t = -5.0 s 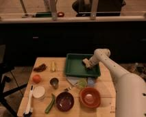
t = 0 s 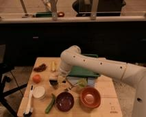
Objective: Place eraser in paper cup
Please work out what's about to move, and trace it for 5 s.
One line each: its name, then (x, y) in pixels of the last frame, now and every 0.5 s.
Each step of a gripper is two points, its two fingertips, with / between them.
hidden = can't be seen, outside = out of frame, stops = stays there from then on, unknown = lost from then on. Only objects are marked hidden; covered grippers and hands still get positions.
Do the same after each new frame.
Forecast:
wooden eraser with black felt: (57, 79) (55, 80) (52, 82) (50, 83) (47, 84) (45, 85) (42, 86) (40, 88) (38, 88) stops
robot gripper: (60, 82)/(61, 78) (57, 83)/(58, 79) (55, 85)/(56, 80) (52, 86)/(53, 82) (50, 87)/(50, 83) (47, 88)/(48, 84) (45, 90)/(45, 85) (42, 91)/(42, 86) (41, 92)/(41, 87) stops

